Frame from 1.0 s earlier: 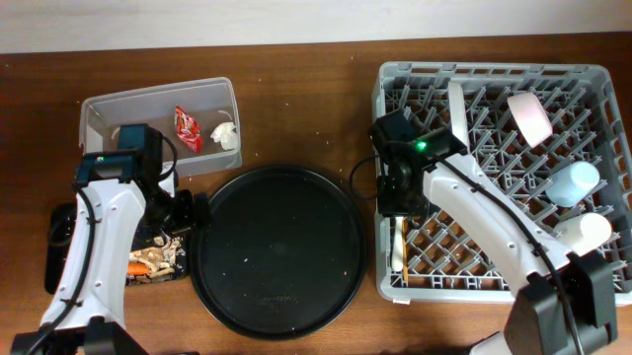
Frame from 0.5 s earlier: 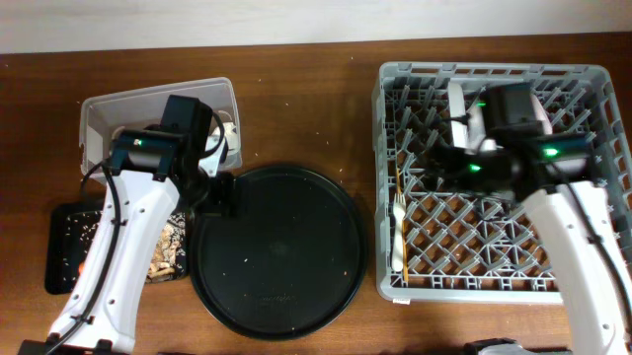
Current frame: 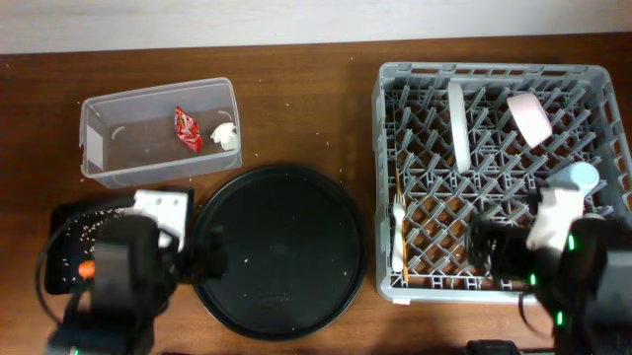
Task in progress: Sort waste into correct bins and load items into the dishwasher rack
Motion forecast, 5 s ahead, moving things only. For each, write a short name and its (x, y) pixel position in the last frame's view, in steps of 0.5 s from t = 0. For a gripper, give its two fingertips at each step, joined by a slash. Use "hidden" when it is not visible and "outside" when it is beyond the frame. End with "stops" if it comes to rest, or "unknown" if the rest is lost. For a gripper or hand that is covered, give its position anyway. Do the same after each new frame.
robot's left gripper: (164, 224)/(223, 228) (149, 243)/(212, 248) (149, 243)/(212, 248) (149, 243)/(212, 248) (149, 244)/(212, 248) (149, 243)/(212, 248) (150, 249)/(212, 253) (167, 220)/(223, 221) (174, 225)/(227, 227) stops
robot's right gripper: (471, 217)/(531, 221) (475, 236)/(536, 239) (476, 242)/(537, 240) (453, 205)/(508, 200) (439, 216)/(489, 212) stops

